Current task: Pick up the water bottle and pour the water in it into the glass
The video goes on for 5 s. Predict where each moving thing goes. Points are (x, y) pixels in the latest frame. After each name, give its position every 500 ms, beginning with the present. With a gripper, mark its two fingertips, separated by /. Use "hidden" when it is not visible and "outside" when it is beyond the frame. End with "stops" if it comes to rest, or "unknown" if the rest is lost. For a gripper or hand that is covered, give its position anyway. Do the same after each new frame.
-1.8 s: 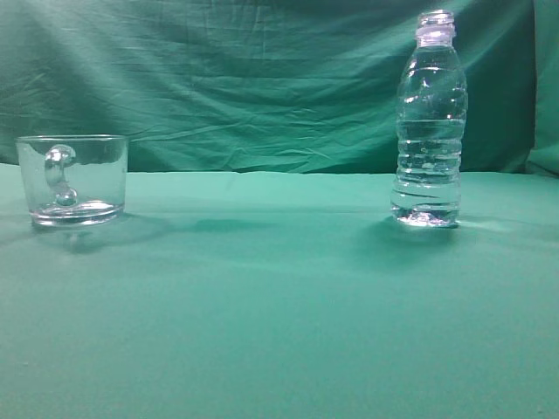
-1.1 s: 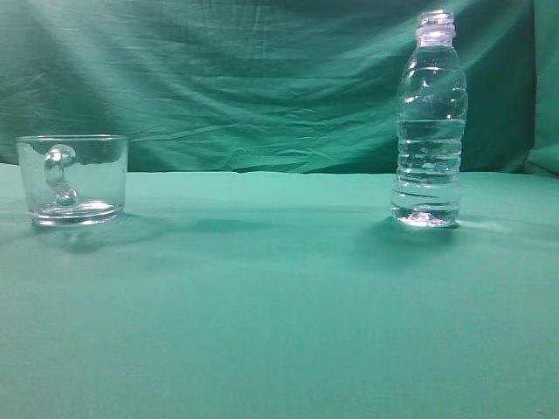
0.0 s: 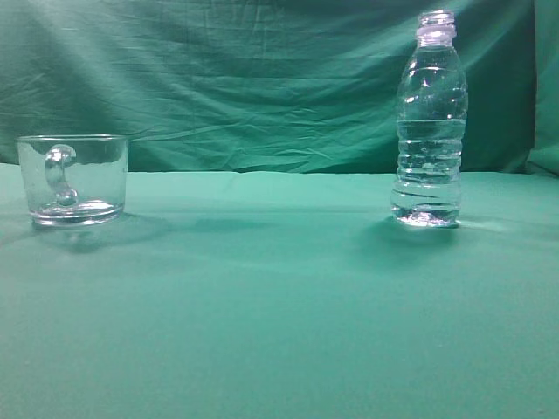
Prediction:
clear plastic water bottle: (431, 122) (431, 122) (431, 122) (431, 122) (434, 124) (435, 118) (417, 59) (332, 11) (239, 41) (196, 68) (178, 76)
robot's right gripper: outside outside (473, 22)/(531, 48) (417, 98)/(471, 113) (388, 138)/(434, 149) (398, 148)/(421, 153) (385, 74)/(406, 79) (318, 24)/(338, 19) (235, 73)/(249, 58) (206, 119)/(215, 101) (199, 104)/(201, 82)

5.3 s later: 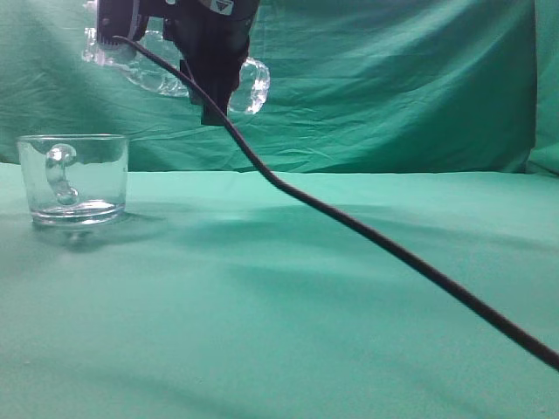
clear plastic water bottle: (178, 70) (180, 65) (180, 64) (182, 63) (184, 63) (188, 63) (195, 64) (271, 10) (390, 15) (430, 89) (434, 125)
robot's right gripper: (201, 95)/(199, 72) (203, 87)/(199, 63) (203, 86)/(199, 62) (205, 85)/(200, 61) (208, 84)/(203, 61) (211, 90)/(207, 66) (204, 112)/(217, 94) (258, 23)/(280, 20) (367, 29)/(380, 35) (402, 111)/(413, 116) (400, 150)/(411, 153)

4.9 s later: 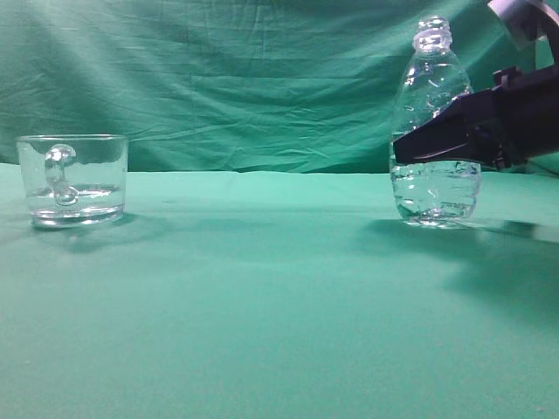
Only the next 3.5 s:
robot's right gripper: (402, 151)/(413, 155) (389, 132)/(412, 141) (396, 29)/(419, 41) outside outside stops

